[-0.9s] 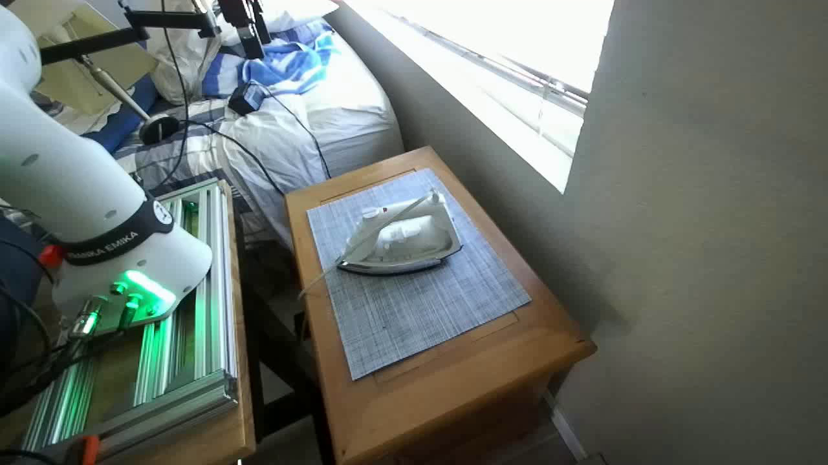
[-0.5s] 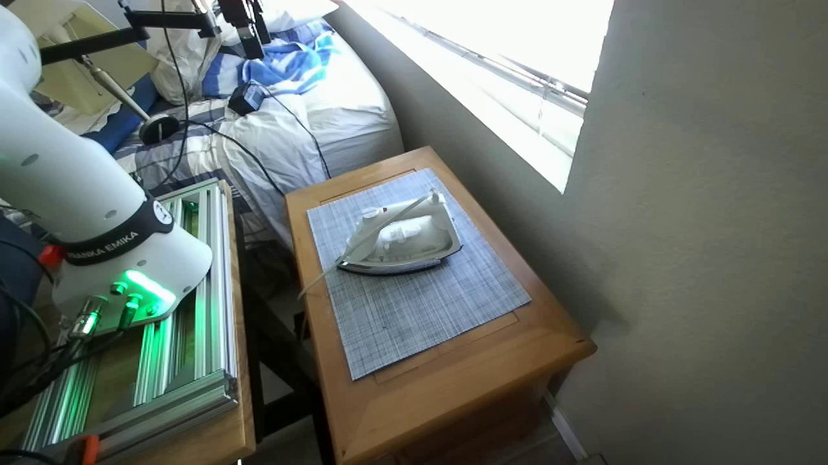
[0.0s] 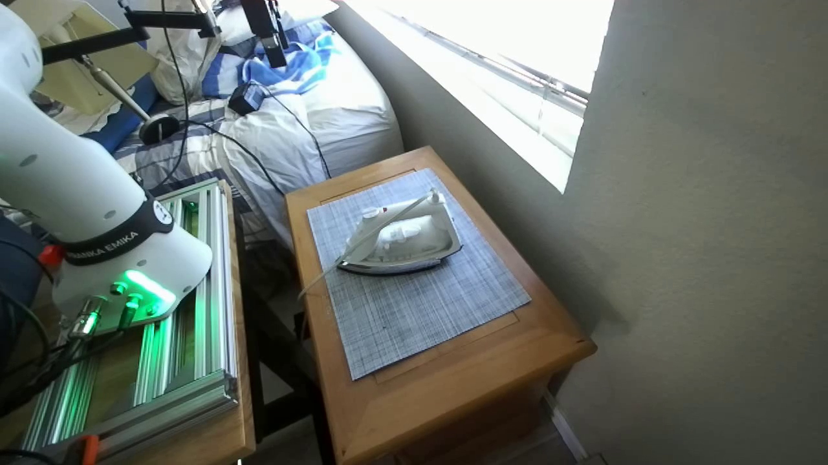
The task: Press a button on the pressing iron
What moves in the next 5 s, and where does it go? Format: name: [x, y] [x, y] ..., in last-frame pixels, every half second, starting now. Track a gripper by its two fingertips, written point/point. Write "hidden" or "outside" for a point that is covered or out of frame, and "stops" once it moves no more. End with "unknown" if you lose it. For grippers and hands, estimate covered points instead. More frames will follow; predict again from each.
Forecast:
gripper: [280, 64]/[283, 49] [336, 100]/[326, 83] [359, 151]/[348, 127] [361, 163]/[350, 138] [364, 170]/[359, 145] [369, 183]/[366, 171] [372, 193]/[372, 192] [371, 206]/[371, 205] [373, 210]/[373, 210] stops

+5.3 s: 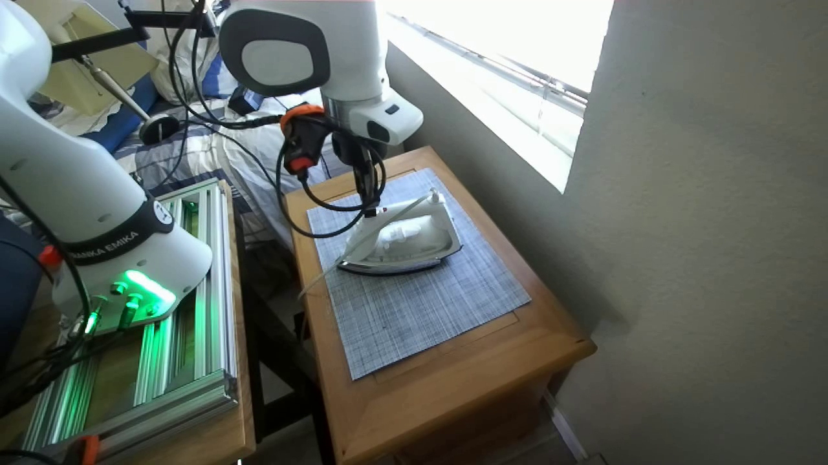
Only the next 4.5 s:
white clothes iron: [404, 238] [405, 238] [414, 233] stops
gripper: [370, 215]/[370, 215] [372, 214]/[372, 213] [383, 209]/[383, 209] [389, 208]/[389, 208] [389, 209]/[389, 208] [389, 209]/[389, 208] [389, 209]/[389, 208] [389, 212]/[388, 211] [389, 201]/[388, 198] [388, 178]/[379, 159]

